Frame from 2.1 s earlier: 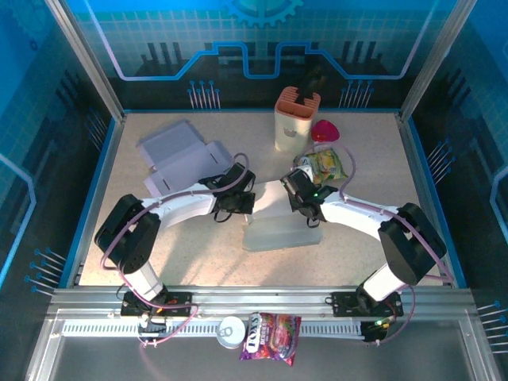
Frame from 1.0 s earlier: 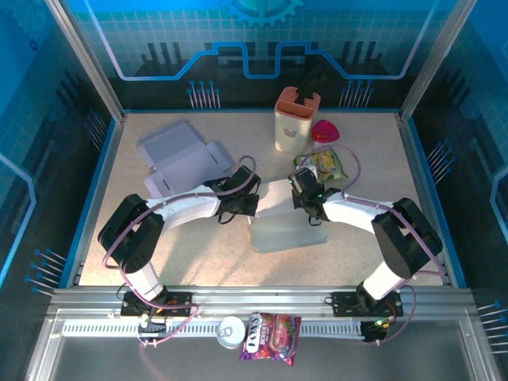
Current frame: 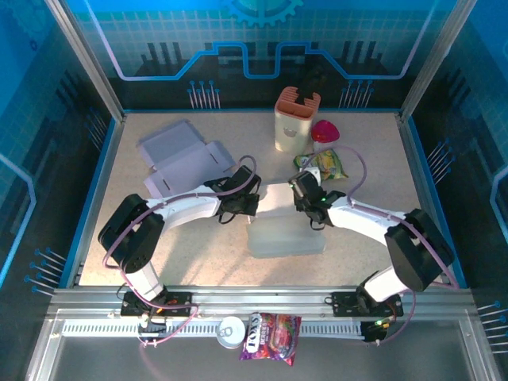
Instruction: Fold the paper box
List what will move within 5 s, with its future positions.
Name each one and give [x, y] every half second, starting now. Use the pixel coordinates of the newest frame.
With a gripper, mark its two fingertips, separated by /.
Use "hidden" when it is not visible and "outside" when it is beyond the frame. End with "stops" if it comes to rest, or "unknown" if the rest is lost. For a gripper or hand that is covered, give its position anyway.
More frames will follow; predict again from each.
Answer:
white paper box: [283, 220] [283, 217] [283, 217] [282, 217] [280, 218] [279, 217] [279, 217] [279, 216] [277, 216] stops
robot's left gripper: [249, 205]/[250, 206] [250, 205]/[251, 205] [251, 203]/[251, 203] [251, 201]/[252, 201] [250, 198]/[250, 198] [248, 199]/[251, 198] [245, 199]/[254, 199] [248, 198]/[248, 198] [243, 200]/[244, 199] [241, 200]/[241, 200] [239, 194]/[258, 193]
robot's right gripper: [305, 195]/[312, 195] [309, 193]/[309, 193] [310, 193]/[310, 193] [311, 195]/[311, 195] [309, 197]/[309, 197] [308, 196]/[308, 196] [306, 197]/[306, 197] [307, 197]/[307, 197] [305, 197]/[305, 197] stops

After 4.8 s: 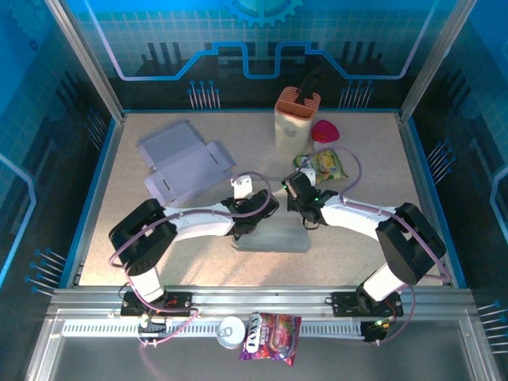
white paper box: [274, 217] [272, 216] [272, 216] [270, 214] [268, 213] [267, 211] [276, 207] [289, 211] [289, 215] stops
robot's left gripper: [236, 200]/[250, 198] [229, 195]/[247, 193] [234, 198]/[243, 198] [241, 195]/[241, 195] [238, 196]/[239, 196] [231, 192]/[254, 190] [213, 192]/[233, 188] [214, 225]/[228, 223] [236, 230]/[249, 229] [243, 224]/[256, 223] [247, 223]/[260, 222]
robot's right gripper: [301, 197]/[301, 197] [302, 197]/[302, 197] [302, 197]/[302, 197] [301, 197]/[301, 197] [299, 197]/[299, 197] [300, 198]/[300, 198] [311, 214]/[311, 214] [314, 237]/[314, 237] [300, 239]/[303, 248] [290, 204]/[300, 214] [257, 195]/[270, 195]

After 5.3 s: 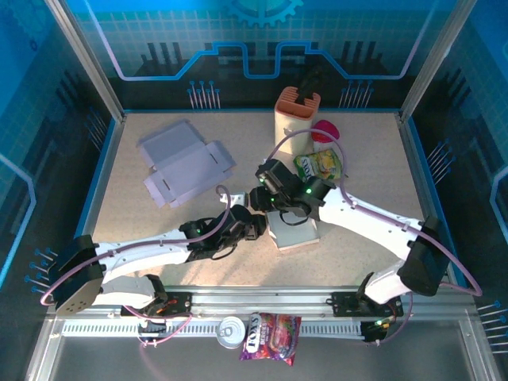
white paper box: [289, 217] [284, 216] [278, 219] [284, 224] [297, 228] [296, 226] [294, 224] [285, 217] [275, 202] stops
robot's left gripper: [249, 221]/[262, 220] [235, 219]/[252, 219] [213, 217]/[231, 217] [213, 221]/[231, 224] [229, 223]/[249, 229] [245, 220]/[262, 227] [258, 220]/[260, 221] [239, 199]/[239, 199] [236, 200]/[236, 200] [236, 198]/[236, 198] [236, 195]/[236, 195]
robot's right gripper: [256, 199]/[266, 198] [260, 196]/[260, 196] [272, 176]/[272, 176] [290, 187]/[290, 187] [295, 187]/[299, 195] [304, 165]/[314, 174] [320, 162]/[330, 167] [318, 179]/[333, 178] [307, 191]/[321, 186] [296, 176]/[307, 170] [298, 175]/[298, 174]

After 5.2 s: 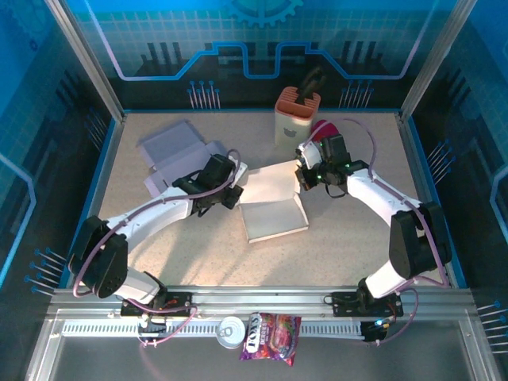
white paper box: [271, 202] [266, 198] [264, 189] [263, 192] [267, 201] [271, 211] [273, 213] [274, 213] stops
robot's left gripper: [235, 190]/[235, 190] [234, 182]/[234, 182] [235, 169]/[236, 169] [237, 181]/[237, 181] [239, 188]/[239, 188] [243, 191]/[243, 191] [244, 195]/[245, 195] [244, 198]/[244, 198] [245, 202]/[245, 202] [246, 205]/[246, 205] [246, 207]/[246, 207]
robot's right gripper: [297, 174]/[297, 174] [294, 175]/[294, 175] [293, 166]/[293, 166] [293, 180]/[293, 180] [288, 188]/[298, 188] [289, 198]/[303, 201] [291, 202]/[306, 206] [288, 214]/[303, 219] [283, 215]/[292, 226] [282, 199]/[286, 210] [279, 199]/[280, 202]

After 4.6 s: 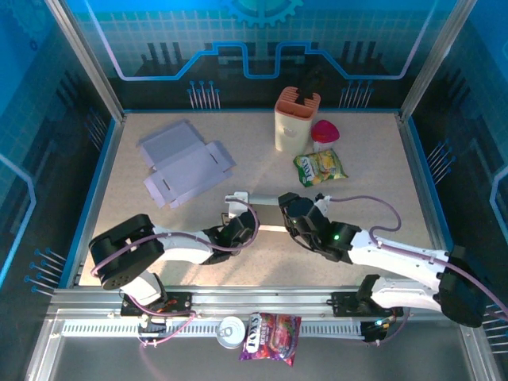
robot's left gripper: [246, 206]/[246, 206] [246, 207]/[246, 207] [240, 219]/[251, 221] [220, 217]/[238, 216] [228, 211]/[241, 208] [243, 210]/[252, 208] stops
robot's right gripper: [283, 198]/[285, 208] [279, 201]/[280, 202] [281, 208]/[281, 208] [281, 210]/[281, 210] [281, 215]/[281, 215] [281, 215]/[281, 215] [282, 220]/[282, 220] [307, 205]/[316, 215] [310, 199]/[322, 204] [300, 207]/[307, 208] [300, 208]/[305, 208]

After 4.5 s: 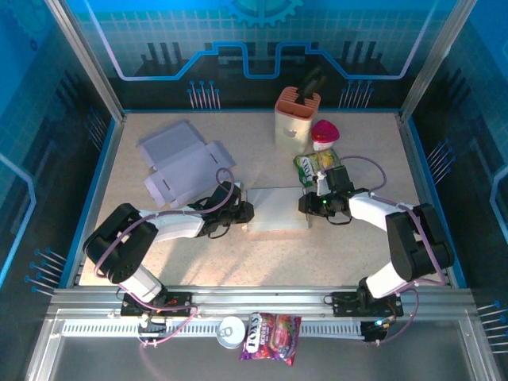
white paper box: [277, 210] [275, 214] [274, 219] [272, 224] [273, 224] [271, 223] [270, 217] [270, 211] [277, 204] [281, 200] [281, 200]
robot's left gripper: [245, 211]/[251, 211] [245, 211]/[250, 211] [242, 218]/[246, 217] [240, 225]/[243, 225] [240, 224]/[242, 224] [240, 222]/[240, 222] [239, 219]/[239, 218] [232, 219]/[239, 218] [265, 223]/[272, 235] [265, 215]/[269, 227] [255, 205]/[264, 221]
robot's right gripper: [300, 207]/[307, 208] [300, 208]/[305, 208] [299, 217]/[303, 217] [298, 224]/[305, 224] [299, 222]/[303, 222] [296, 216]/[311, 219] [286, 217]/[297, 221] [284, 209]/[287, 212] [294, 200]/[296, 205] [299, 199]/[301, 205] [298, 200]/[299, 206]

